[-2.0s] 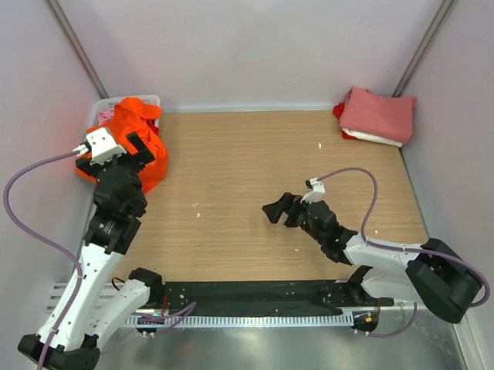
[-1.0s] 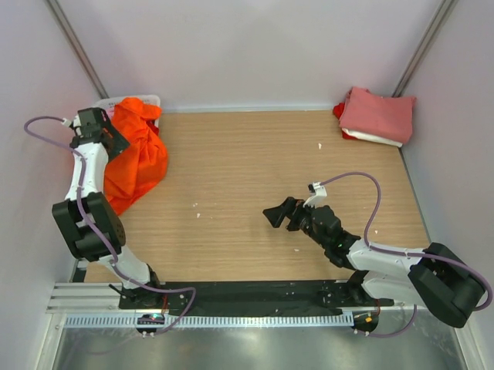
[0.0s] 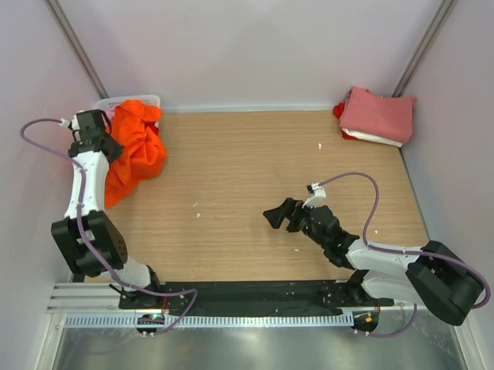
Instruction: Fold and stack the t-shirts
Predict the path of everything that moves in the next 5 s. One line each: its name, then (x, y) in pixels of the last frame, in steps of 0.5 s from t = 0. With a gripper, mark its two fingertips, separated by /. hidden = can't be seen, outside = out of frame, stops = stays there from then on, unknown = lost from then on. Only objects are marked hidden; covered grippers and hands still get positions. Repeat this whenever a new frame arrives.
orange t-shirt: (130, 151) (160, 143) (210, 174) (211, 174) (211, 174) (210, 175) (198, 178) (181, 187) (178, 192) (186, 189) (219, 185)
robot's left gripper: (115, 155)/(116, 155) (168, 117)/(169, 117) (211, 177)/(238, 174) (178, 221)/(202, 208) (184, 214)/(197, 199) (194, 206)/(195, 204) (183, 200)/(183, 200) (129, 160)/(129, 160) (153, 152)/(153, 152) (146, 145)/(146, 145) (150, 150)/(150, 150)
robot's right gripper: (265, 212)/(283, 212) (281, 205)/(298, 206) (293, 201)/(309, 206) (285, 211)/(303, 216) (282, 211)/(300, 215) (280, 210)/(298, 215) (231, 225)/(252, 216) (228, 230)/(251, 219) (216, 233)/(238, 222) (222, 219)/(222, 219) (282, 143)/(304, 143)

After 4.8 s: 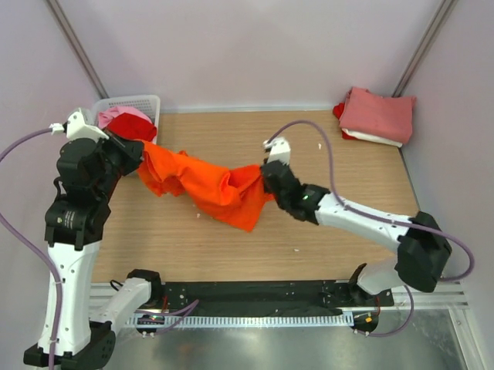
orange t-shirt: (208, 184) (241, 186) (245, 184) (248, 183) (245, 184) (260, 202) (275, 252) (268, 254) (257, 240) (256, 240) (257, 233)
robot's left gripper: (142, 141)/(142, 141) (170, 188)/(170, 188) (174, 198)/(174, 198) (174, 198)/(174, 198) (172, 197)/(172, 197) (131, 173)/(131, 173) (53, 246)/(53, 246) (165, 118)/(165, 118) (191, 146)/(215, 140) (185, 175)/(209, 168) (196, 188)/(216, 181)
robot's right gripper: (269, 173)/(270, 173) (288, 178)/(315, 179) (297, 214)/(315, 220) (294, 209)/(306, 214) (303, 207)/(303, 207) (378, 158)/(378, 158) outside (362, 143)/(363, 143) (320, 155)/(347, 159) (302, 169)/(328, 174) (295, 183)/(319, 187)

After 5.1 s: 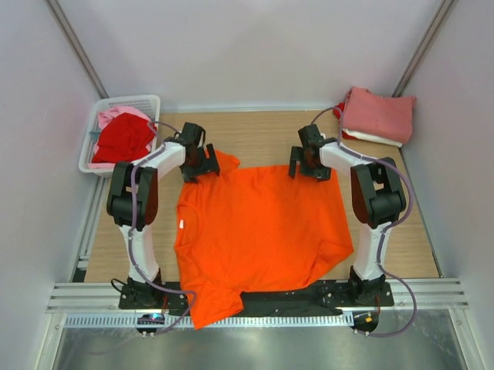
orange t-shirt: (258, 231) (256, 200) stops
robot's left gripper: (198, 182)/(218, 174) (198, 153)/(217, 146) (185, 145)/(207, 137) (174, 211)/(198, 205) (180, 211)/(203, 206) (182, 212)/(205, 208) (182, 212)/(205, 208) (182, 212)/(205, 208) (185, 217)/(207, 210) (188, 249)/(207, 240) (182, 267)/(199, 258)
robot's right gripper: (295, 178)/(318, 181) (294, 152)/(317, 155) (305, 153)/(330, 158) (313, 206)/(330, 209) (316, 211)/(329, 213) (316, 205)/(327, 207) (317, 211)/(326, 212) (324, 210)/(326, 211) (324, 213)/(325, 213) (335, 228)/(335, 229) (346, 229)/(347, 230)

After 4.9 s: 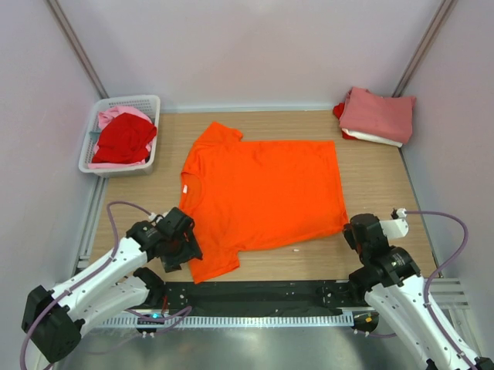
orange t-shirt: (257, 197) (257, 198) (257, 198) (257, 197) (259, 193) (259, 186) (259, 180) stops
robot's left gripper: (182, 267)/(200, 257) (187, 275)/(201, 268) (191, 279)/(198, 275) (199, 267)/(199, 267) (205, 237)/(205, 237) (204, 202)/(204, 202) (203, 181)/(203, 181) (203, 174)/(203, 174) (201, 169)/(202, 169) (191, 146)/(208, 146) (193, 188)/(211, 184)
robot's right gripper: (347, 227)/(347, 228) (346, 232)/(346, 233) (346, 231)/(347, 232) (345, 231)/(346, 232) (343, 225)/(344, 226) (337, 205)/(338, 206) (342, 193)/(342, 194) (341, 189)/(342, 190) (339, 189)/(340, 190) (332, 164)/(351, 180) (315, 175)/(335, 189)

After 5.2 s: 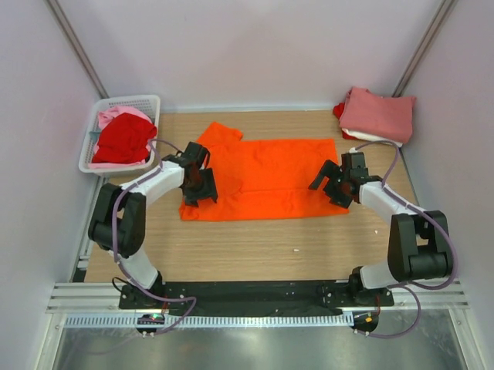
orange t-shirt: (260, 177) (261, 187) (263, 191) stops
robot's left gripper: (199, 205)/(215, 201) (204, 219)/(219, 214) (209, 167)/(231, 161) (198, 136)/(216, 130) (206, 137)/(222, 133) (213, 135)/(223, 133) (218, 137)/(218, 137) (218, 139)/(218, 139) (218, 139)/(218, 139) (211, 135)/(212, 135) (206, 134)/(206, 133)
robot's right gripper: (310, 188)/(330, 201) (315, 201)/(335, 215) (325, 166)/(347, 181) (307, 142)/(321, 156) (307, 133)/(323, 146) (321, 133)/(339, 146) (333, 135)/(351, 149) (330, 144)/(341, 151) (333, 150)/(334, 150) (333, 152)/(333, 152) (335, 146)/(335, 146)

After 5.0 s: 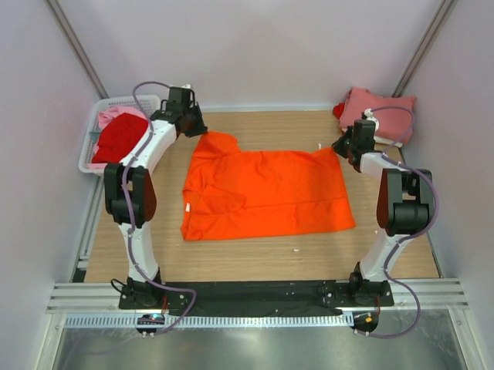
orange t-shirt: (262, 191) (263, 192) (264, 198) (265, 204) (266, 206) (266, 207) (268, 205) (269, 203) (250, 214) (239, 217) (237, 217)
robot's left gripper: (207, 131)/(207, 131) (201, 143)/(202, 143) (200, 162)/(200, 162) (197, 177)/(197, 177) (196, 185)/(196, 185) (179, 204)/(197, 199) (195, 213)/(211, 208) (204, 212)/(218, 208) (224, 159)/(237, 156) (239, 153)/(254, 151) (209, 143)/(224, 139)
robot's right gripper: (334, 145)/(334, 145) (342, 148)/(342, 148) (343, 155)/(343, 155) (346, 163)/(347, 163) (345, 167)/(346, 167) (343, 163)/(361, 176) (301, 157)/(317, 163) (292, 179)/(308, 186) (270, 240)/(288, 245) (275, 202)/(301, 207) (274, 168)/(291, 173)

